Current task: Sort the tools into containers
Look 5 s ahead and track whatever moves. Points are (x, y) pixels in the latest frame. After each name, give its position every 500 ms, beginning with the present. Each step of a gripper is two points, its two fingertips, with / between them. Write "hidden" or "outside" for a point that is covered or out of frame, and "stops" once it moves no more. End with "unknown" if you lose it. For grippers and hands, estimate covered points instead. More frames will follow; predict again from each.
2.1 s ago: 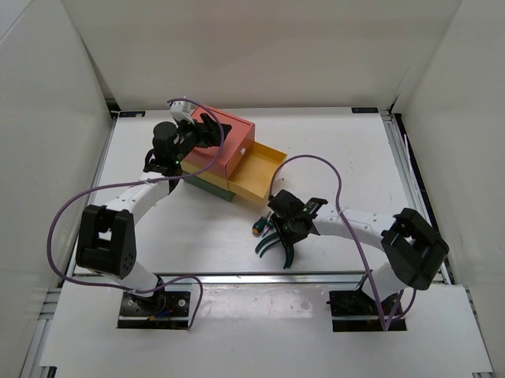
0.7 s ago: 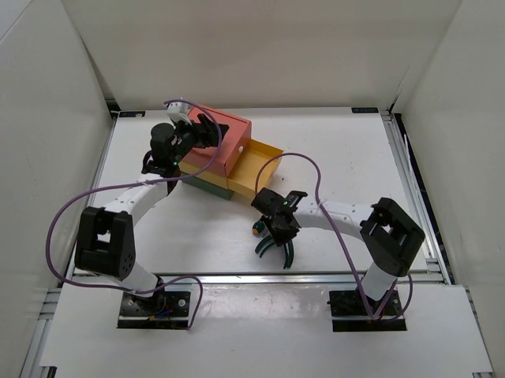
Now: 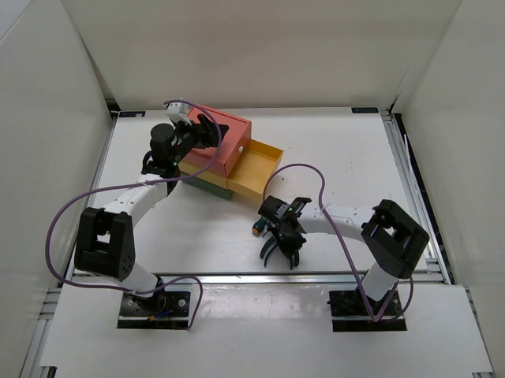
small dark-handled pliers: (279, 250) (281, 223) (245, 168) (250, 169) (255, 172) stops
large green-handled pliers: (281, 243) (281, 243) (281, 243) (281, 243) (281, 243) (281, 243) (287, 242) (281, 203) (256, 162) (257, 155) (253, 169)
robot's right gripper: (289, 255)/(289, 255) (286, 227)/(286, 227) (256, 169)/(256, 169) (256, 156)/(275, 153) (289, 216)/(307, 214) (289, 245)/(307, 242) (300, 250)/(300, 250) (306, 216)/(308, 216) (271, 169)/(273, 168) (272, 162)/(274, 161) (257, 162)/(276, 158)

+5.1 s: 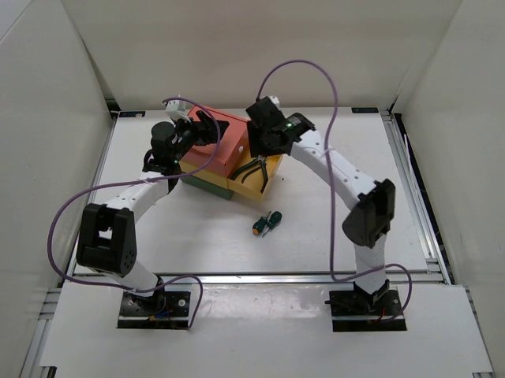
small dark-handled pliers: (255, 172) (251, 170) (241, 166) hidden hidden hidden hidden hidden hidden hidden hidden
large green-handled pliers: (252, 172) (249, 169) (239, 166) hidden hidden hidden hidden hidden hidden hidden hidden
yellow drawer: (252, 168) (247, 167) (236, 164) (219, 159) stops
robot's right gripper: (258, 153)/(276, 150) (286, 181)/(286, 181) (257, 183)/(257, 183) (240, 175)/(243, 178) (242, 167)/(247, 174) (241, 169)/(244, 175) (240, 169)/(242, 176) (237, 173)/(238, 176) (239, 175)/(239, 177) (245, 172)/(247, 179) (237, 172)/(241, 180)

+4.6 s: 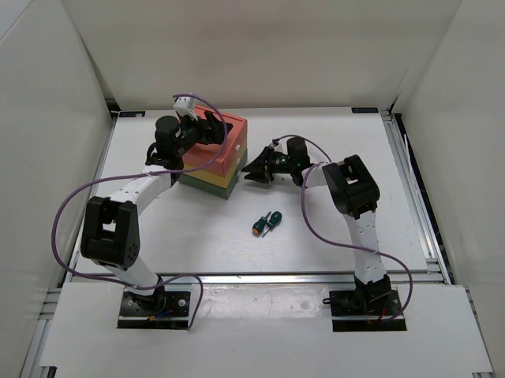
green drawer: (215, 170) (215, 170) (214, 169) (217, 169) (230, 172) (243, 175) stops
robot's right gripper: (242, 170)/(245, 177) (238, 172)/(241, 180) (236, 170)/(237, 174) (236, 169)/(236, 172) (251, 172)/(252, 175) (268, 179)/(268, 182) (273, 165)/(278, 172) (282, 205)/(296, 209) (276, 224)/(292, 225) (272, 212)/(287, 213) (271, 218)/(279, 218)

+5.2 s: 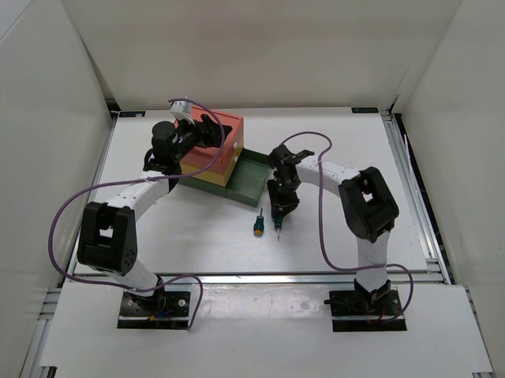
green screwdriver with orange cap: (259, 224) (259, 224) (259, 224) (259, 224) (259, 224) (267, 224) (248, 184) (246, 172) (246, 172) (243, 169) hidden
stubby green screwdriver: (278, 223) (262, 180) (253, 174) (257, 183) (259, 187) (259, 187) (259, 188) (259, 186) (259, 186) (254, 182) hidden
green drawer: (246, 176) (246, 176) (246, 176) (246, 176) (246, 176) (246, 176) (246, 176) (247, 176) (247, 176) (236, 172) (220, 169)
robot's right gripper: (274, 216)/(283, 215) (252, 154)/(260, 155) (246, 170)/(263, 172) (253, 181)/(270, 177) (255, 225)/(272, 219) (262, 227)/(268, 225) (247, 187)/(253, 185) (241, 176)/(258, 173) (277, 177)/(277, 177) (251, 183)/(256, 186) (238, 174)/(243, 178)

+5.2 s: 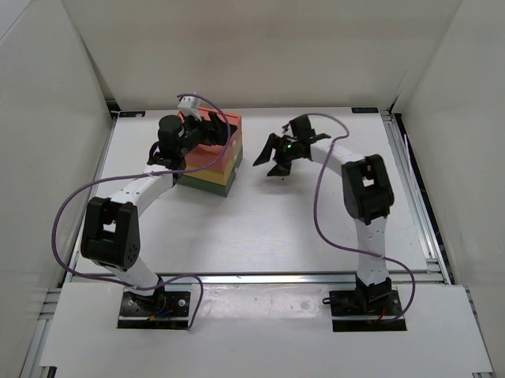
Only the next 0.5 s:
robot's left gripper: (216, 126)/(236, 129) (189, 133)/(215, 134)
robot's right gripper: (254, 165)/(268, 174) (287, 168)/(307, 179)

